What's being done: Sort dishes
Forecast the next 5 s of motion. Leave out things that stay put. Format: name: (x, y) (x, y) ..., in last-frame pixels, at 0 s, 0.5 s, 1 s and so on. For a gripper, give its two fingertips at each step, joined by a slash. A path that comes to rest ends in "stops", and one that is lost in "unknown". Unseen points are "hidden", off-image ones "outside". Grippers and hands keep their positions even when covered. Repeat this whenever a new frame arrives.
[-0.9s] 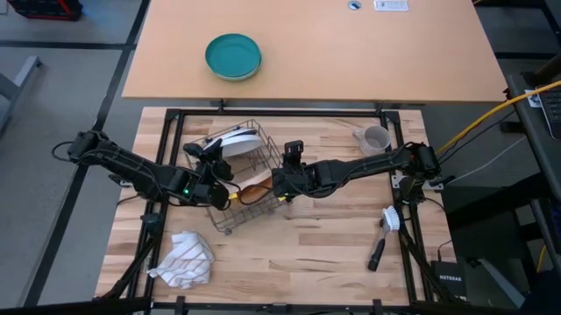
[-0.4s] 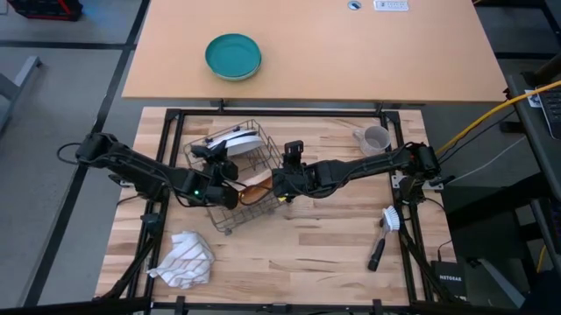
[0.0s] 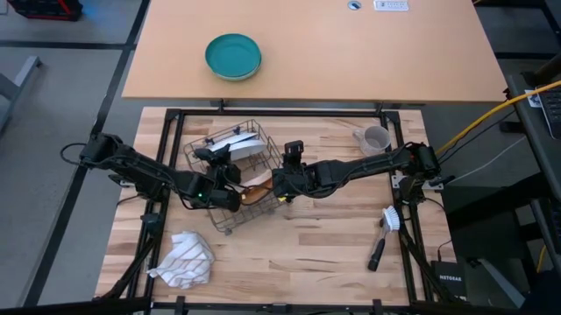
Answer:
white plate: (241, 150) (242, 150) (240, 152) (239, 154) (240, 159) (242, 164) stops
robot's left gripper: (230, 145)/(230, 145) (231, 148)/(232, 148) (228, 148)/(229, 149) (230, 152)/(231, 154) (233, 158)/(236, 163) (236, 171)/(239, 177) (232, 163)/(236, 170) (192, 154)/(194, 163) (206, 211)/(203, 219) (194, 192)/(190, 201) (204, 205)/(201, 213)
robot's right gripper: (284, 163)/(284, 154) (284, 163)/(284, 154) (284, 161)/(284, 153) (284, 160)/(284, 152) (284, 161)/(284, 153) (284, 162)/(284, 154) (290, 149)/(290, 141) (347, 133)/(351, 124) (345, 181)/(348, 172) (366, 171)/(369, 161) (360, 185)/(362, 177)

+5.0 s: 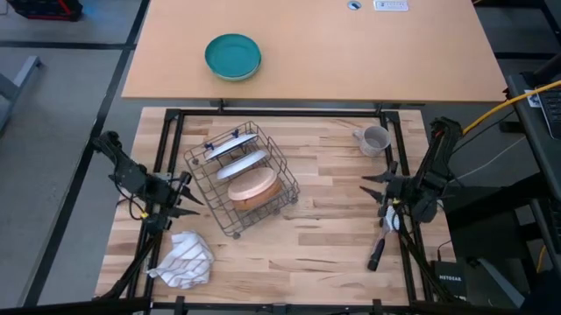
robot's right gripper: (360, 185)/(362, 177) (359, 204)/(359, 195) (359, 221)/(357, 211) (361, 231)/(356, 222) (343, 202)/(342, 193) (341, 194)/(340, 185) stops

